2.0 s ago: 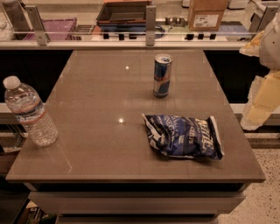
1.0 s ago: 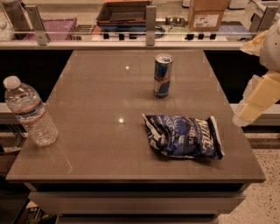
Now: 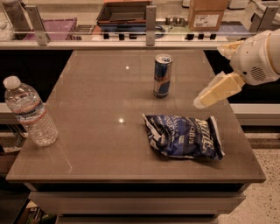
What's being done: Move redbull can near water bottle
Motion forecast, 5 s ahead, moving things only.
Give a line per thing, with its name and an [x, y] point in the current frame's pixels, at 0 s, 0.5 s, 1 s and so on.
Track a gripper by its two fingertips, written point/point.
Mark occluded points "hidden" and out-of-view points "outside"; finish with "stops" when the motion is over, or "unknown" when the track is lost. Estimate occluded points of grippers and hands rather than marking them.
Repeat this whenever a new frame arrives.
robot gripper: [197, 104]/[218, 49] [189, 101]/[212, 54] [181, 98]/[206, 59] [177, 94]/[201, 57] [170, 90]/[193, 53] [166, 89]/[189, 53] [163, 89]/[185, 53] [161, 89]/[184, 54] [158, 88]/[181, 54] [156, 83]/[173, 58] [154, 78]/[166, 62]

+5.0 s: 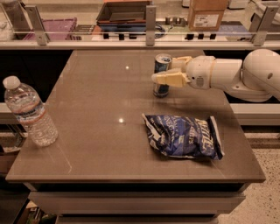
Red Bull can: [162, 76] [161, 75] [160, 76] [155, 72] [149, 68] [135, 69] [121, 71] [111, 74] [105, 78] [98, 83] [91, 91]
robot gripper: [154, 78]/[166, 62] [154, 76]/[164, 63] [154, 76]/[163, 63] [148, 72]/[157, 59] [143, 67]/[151, 54] [128, 69]/[138, 56] [114, 70]/[124, 58] [102, 72]/[112, 61] [94, 76]/[104, 64] [87, 82]/[97, 69] [80, 91]/[89, 77]

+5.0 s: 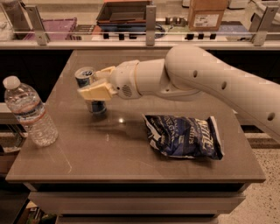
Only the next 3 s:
Red Bull can: [91, 91] [82, 102] [73, 107] [73, 108] [73, 108] [71, 108] [70, 109]
robot gripper: [80, 91]/[89, 77] [71, 103]/[79, 88] [61, 110]/[70, 94] [61, 111]/[69, 94] [60, 111]/[69, 94] [58, 113]/[69, 92] [55, 119]/[71, 89]

